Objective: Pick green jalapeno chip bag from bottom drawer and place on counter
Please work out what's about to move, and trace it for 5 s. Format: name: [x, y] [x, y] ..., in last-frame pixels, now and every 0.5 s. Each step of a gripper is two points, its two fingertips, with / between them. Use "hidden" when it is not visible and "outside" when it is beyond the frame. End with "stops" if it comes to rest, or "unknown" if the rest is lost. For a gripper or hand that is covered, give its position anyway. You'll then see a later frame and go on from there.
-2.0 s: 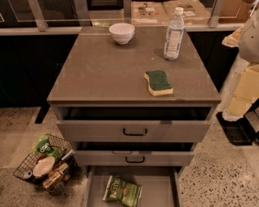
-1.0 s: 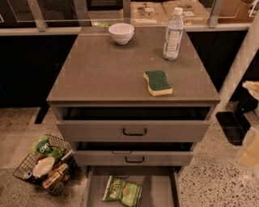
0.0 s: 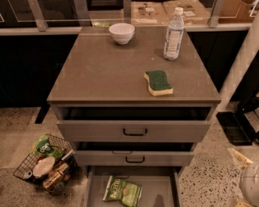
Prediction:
robot gripper: [229, 149]/[225, 205] [224, 148]/[218, 205] [204, 149]/[194, 205] [183, 152]/[170, 205] [168, 156]/[156, 205] [156, 164]/[148, 205] [151, 167]/[144, 205] [150, 165]/[140, 205] [148, 165]/[136, 205] [149, 172]/[138, 205] [149, 178]/[140, 205]

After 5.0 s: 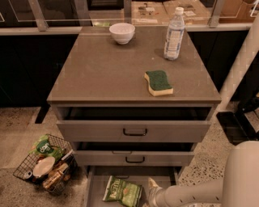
green jalapeno chip bag: [123, 192] [123, 192] [123, 192] [123, 192] [123, 192] [122, 192] [122, 196] stops
robot gripper: [149, 178]/[140, 205] [148, 177]/[138, 205] [144, 176]/[136, 205] [139, 175]/[133, 205] [133, 176]/[128, 205] [126, 179]/[123, 205] [122, 186]/[119, 203] [122, 187]/[119, 201] [121, 188]/[118, 200] stops

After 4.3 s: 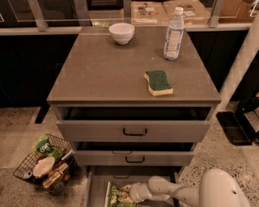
green jalapeno chip bag: [122, 197] [122, 197] [123, 197] [124, 198] [125, 199] [127, 200] [125, 202] [120, 202] [114, 195] [111, 189] [111, 186]
robot gripper: [121, 189]/[118, 199] [121, 190]/[119, 199] [122, 190]/[119, 199] [122, 191]/[120, 200] [124, 193]/[122, 202] [126, 195]/[124, 204] [124, 197]/[122, 205] [119, 196]/[118, 205] [112, 189]/[111, 198] [108, 183]/[106, 193] [108, 180]/[106, 190]

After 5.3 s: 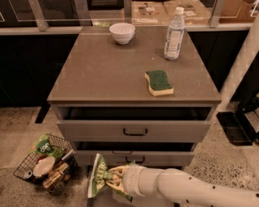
green jalapeno chip bag: [111, 177] [113, 158] [112, 143] [109, 129] [106, 118] [103, 110] [100, 102] [98, 72] [97, 42] [99, 43] [101, 43]
robot gripper: [109, 171]/[106, 181] [112, 151]/[109, 161] [112, 135]/[108, 145] [110, 122]/[106, 131] [108, 110]/[103, 121] [105, 102]/[100, 113] [102, 94]/[97, 104] [102, 62]/[95, 73] [102, 31]/[94, 42] [102, 33]/[95, 42] [103, 34]/[97, 42]

